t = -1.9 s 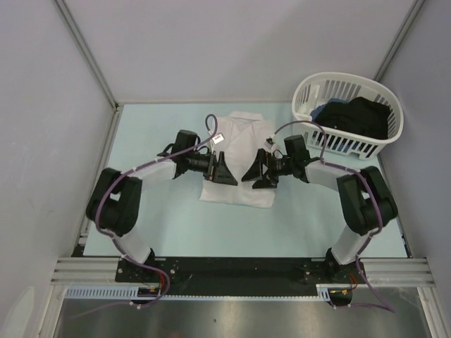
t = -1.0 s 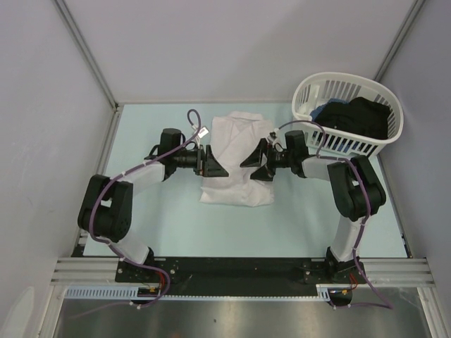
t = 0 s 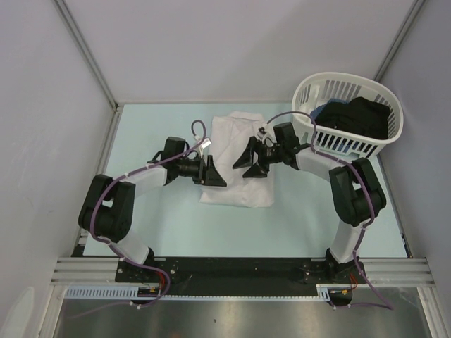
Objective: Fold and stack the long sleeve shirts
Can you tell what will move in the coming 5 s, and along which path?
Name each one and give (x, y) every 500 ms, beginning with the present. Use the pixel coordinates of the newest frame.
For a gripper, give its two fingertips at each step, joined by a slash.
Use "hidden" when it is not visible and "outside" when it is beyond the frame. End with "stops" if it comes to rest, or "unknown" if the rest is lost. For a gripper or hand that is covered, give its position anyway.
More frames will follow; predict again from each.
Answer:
robot's left gripper: (220, 183)/(227, 184) (222, 193)/(229, 195) (221, 196)/(228, 199) (216, 187)/(225, 190) (207, 159)/(216, 163) (210, 170)/(211, 171) (212, 163)/(212, 163) (209, 163)/(214, 165) (209, 175)/(215, 177) (204, 188)/(211, 187) (204, 193)/(211, 191)
robot's right gripper: (234, 167)/(243, 176) (234, 174)/(245, 183) (230, 160)/(238, 172) (239, 149)/(245, 160) (241, 154)/(247, 159) (248, 171)/(255, 171) (249, 178)/(255, 177) (231, 193)/(233, 194) (228, 192)/(231, 194) (260, 184)/(269, 189) (263, 198)/(273, 205)

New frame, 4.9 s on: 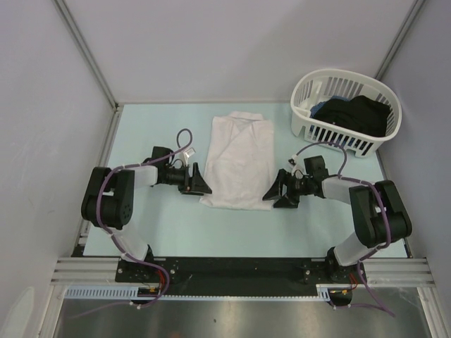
robot's left gripper: (204, 193)/(211, 191) (203, 190)/(211, 189) (209, 192)/(216, 191) (207, 188)/(215, 187) (206, 193)/(215, 191) (212, 196)/(216, 195) (197, 201)/(205, 200) (201, 171)/(209, 171) (208, 170)/(213, 171) (212, 161)/(212, 161) (212, 163)/(212, 163)
robot's right gripper: (263, 198)/(273, 205) (262, 193)/(272, 198) (266, 188)/(276, 193) (261, 188)/(269, 192) (262, 192)/(270, 196) (267, 194)/(269, 195) (266, 196)/(272, 199) (266, 177)/(274, 179) (264, 171)/(269, 172) (267, 162)/(267, 162) (265, 162)/(270, 162)

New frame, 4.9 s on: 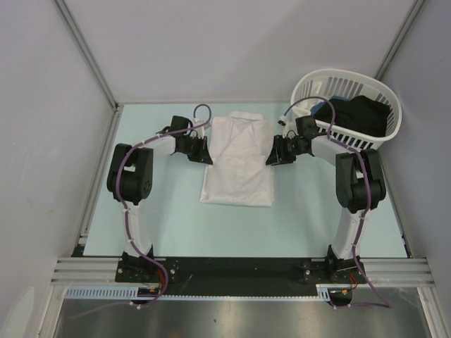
robot's left gripper: (212, 163)/(212, 163) (208, 162)/(212, 162) (200, 188)/(202, 188) (206, 197)/(210, 196) (208, 195)/(212, 195) (207, 188)/(207, 188) (191, 195)/(200, 197) (221, 190)/(228, 190) (201, 192)/(208, 187) (220, 205)/(229, 201) (212, 189)/(219, 187)
robot's right gripper: (266, 164)/(271, 164) (231, 172)/(233, 171) (234, 180)/(236, 180) (235, 180)/(236, 180) (235, 180)/(236, 180) (235, 180)/(236, 179) (234, 179)/(237, 178) (243, 183)/(247, 184) (258, 195)/(262, 198) (235, 195)/(241, 199) (253, 173)/(258, 178)

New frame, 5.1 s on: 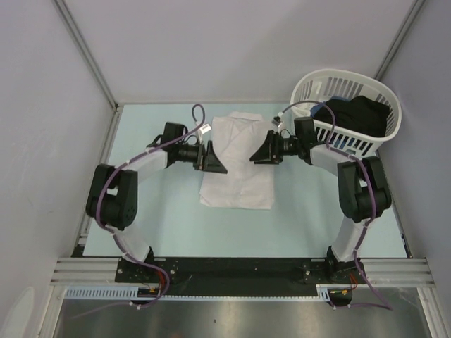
white long sleeve shirt: (240, 161) (240, 161) (240, 161) (240, 162) (239, 169) (240, 179) (242, 190) (241, 192) (241, 192) (241, 190) (240, 185)
robot's left gripper: (220, 171)/(227, 171) (211, 160)/(220, 157) (218, 193)/(221, 212) (222, 199)/(223, 203) (225, 221)/(225, 221) (226, 198)/(226, 198) (229, 169)/(229, 176) (211, 169)/(215, 176) (211, 174)/(215, 180) (213, 184)/(213, 184) (209, 178)/(209, 178)
robot's right gripper: (250, 160)/(254, 162) (255, 162)/(257, 163) (238, 166)/(240, 166) (238, 175)/(241, 175) (238, 160)/(245, 160) (258, 146)/(265, 145) (266, 158)/(273, 157) (268, 183)/(275, 179) (273, 192)/(279, 187) (278, 188)/(278, 188) (272, 171)/(272, 171)

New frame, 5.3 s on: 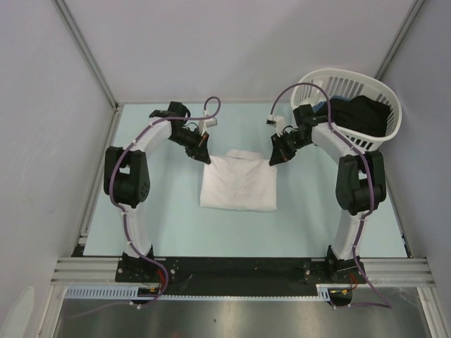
robot's left gripper: (210, 162)/(210, 162) (211, 155)/(211, 155) (212, 166)/(212, 166) (205, 190)/(205, 190) (209, 168)/(209, 168) (203, 162)/(208, 167) (229, 153)/(230, 162) (223, 171)/(229, 174) (210, 166)/(220, 167) (217, 169)/(228, 181) (230, 209)/(237, 211)
robot's right gripper: (271, 164)/(271, 164) (273, 159)/(273, 159) (270, 163)/(270, 163) (260, 182)/(260, 182) (271, 169)/(271, 169) (270, 170)/(273, 169) (255, 153)/(257, 152) (250, 175)/(253, 176) (254, 162)/(262, 164) (254, 176)/(264, 169) (241, 201)/(248, 206)

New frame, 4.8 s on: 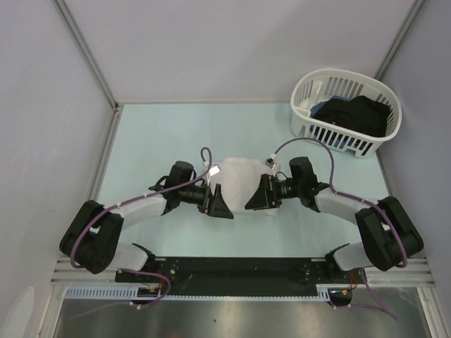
robot's left gripper: (225, 212)/(233, 216) (231, 214)/(239, 212) (215, 214)/(221, 208) (225, 188)/(232, 190) (218, 189)/(225, 181) (232, 166)/(240, 164) (217, 169)/(224, 160) (209, 159)/(219, 152) (206, 147)/(217, 145) (176, 153)/(188, 148) (158, 162)/(172, 154)
robot's right gripper: (245, 207)/(253, 208) (238, 203)/(245, 211) (260, 201)/(265, 211) (251, 173)/(257, 178) (260, 171)/(266, 179) (248, 160)/(255, 164) (250, 159)/(259, 163) (246, 151)/(255, 152) (257, 171)/(265, 172) (221, 188)/(222, 183) (206, 216)/(206, 210)

